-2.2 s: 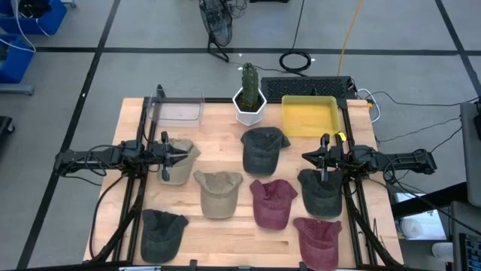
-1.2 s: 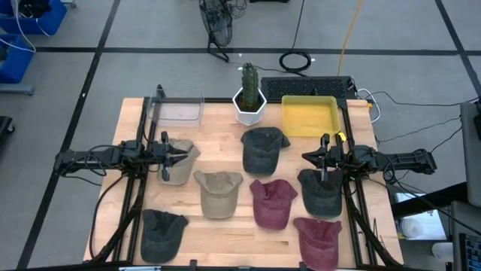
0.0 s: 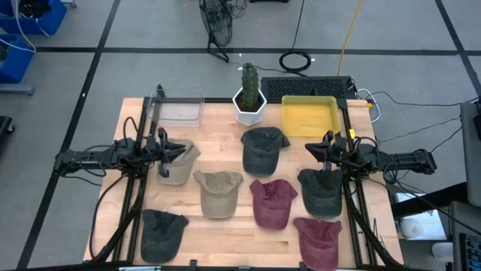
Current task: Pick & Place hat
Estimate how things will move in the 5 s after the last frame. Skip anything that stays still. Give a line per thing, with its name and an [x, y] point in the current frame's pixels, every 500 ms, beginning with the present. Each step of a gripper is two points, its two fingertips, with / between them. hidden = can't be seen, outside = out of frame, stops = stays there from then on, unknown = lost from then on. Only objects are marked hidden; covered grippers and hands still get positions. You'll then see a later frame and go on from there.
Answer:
robot's left gripper: [187, 147]/[187, 150] [186, 156]/[186, 158] [185, 147]/[184, 149] [185, 148]/[184, 151] [191, 158]/[190, 161] [206, 169]/[205, 175] [220, 174]/[218, 186] [220, 181]/[219, 193] [219, 185]/[218, 197] [220, 185]/[220, 197] [220, 189]/[220, 195]
robot's right gripper: [304, 147]/[304, 147] [303, 154]/[303, 154] [304, 146]/[304, 146] [299, 148]/[299, 148] [293, 151]/[293, 151] stops

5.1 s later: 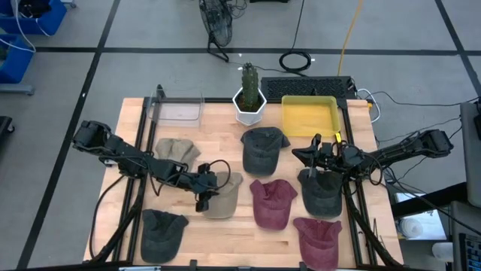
beige cap: [220, 194] [223, 194] [225, 194] [228, 192] [228, 184] [227, 183] [212, 156] [192, 125] [179, 114] [175, 111] [175, 111]
robot's left gripper: [220, 191]/[220, 195] [219, 194]/[219, 196] [224, 195]/[224, 195] [226, 190]/[226, 191] [225, 182]/[225, 182] [224, 179]/[224, 179] [209, 150]/[209, 151] [191, 121]/[191, 121] [176, 109]/[176, 109] stops
robot's right gripper: [292, 149]/[292, 149] [292, 149]/[292, 149] [292, 149]/[292, 149] [292, 149]/[292, 148] [294, 143]/[294, 143] [294, 143]/[294, 143] [295, 147]/[295, 146] [296, 146]/[296, 145] [294, 147]/[294, 147] [295, 145]/[295, 144] [298, 137]/[298, 137]

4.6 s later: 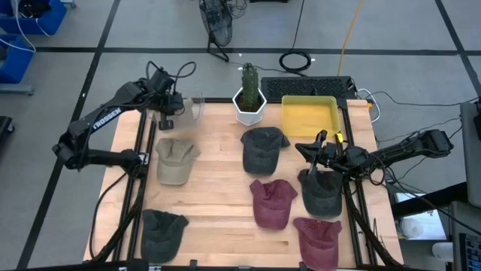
robot's left gripper: [176, 110]/[176, 110] [176, 106]/[176, 107] [180, 110]/[180, 110] [188, 104]/[188, 105] [179, 102]/[180, 104] [178, 97]/[181, 107] [178, 116]/[183, 125] [188, 131]/[191, 140] [184, 130]/[187, 139] [180, 122]/[185, 130] [184, 120]/[189, 128]
robot's right gripper: [295, 145]/[295, 144] [299, 135]/[299, 135] [302, 128]/[302, 128] stops

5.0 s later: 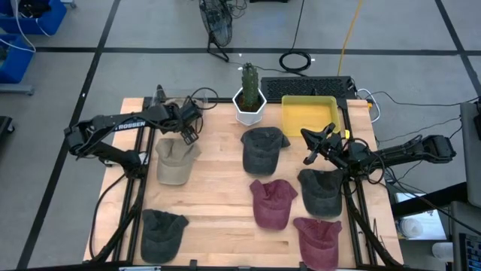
beige cap: [177, 160] [177, 160] [177, 160] [177, 160] [177, 160] [177, 160] [177, 160] [176, 160] [176, 159] [176, 152] [176, 141]
robot's left gripper: [184, 120]/[189, 128] [179, 137]/[183, 146] [178, 150]/[182, 159] [170, 159]/[172, 168] [168, 157]/[171, 166] [167, 157]/[171, 167] [170, 156]/[174, 165] [172, 157]/[176, 167] [173, 163]/[173, 163] [171, 160]/[171, 160] [178, 142]/[178, 143]

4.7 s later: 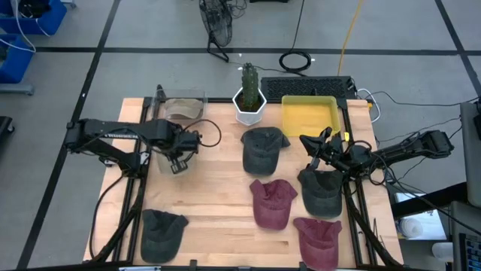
beige cap: [176, 150] [176, 136] [177, 121] [178, 108] [181, 103] stops
robot's left gripper: [173, 153]/[173, 153] [179, 133]/[179, 133] [176, 122]/[176, 122] [176, 106]/[176, 106] [178, 100]/[178, 100] [180, 107]/[180, 107] [178, 102]/[179, 105] [185, 119]/[185, 125] [181, 125]/[180, 139] [178, 119]/[176, 134] [178, 111]/[178, 125]
robot's right gripper: [300, 136]/[300, 136] [300, 136]/[300, 136] [301, 134]/[301, 133] [312, 120]/[312, 120] [316, 116]/[316, 116] stops

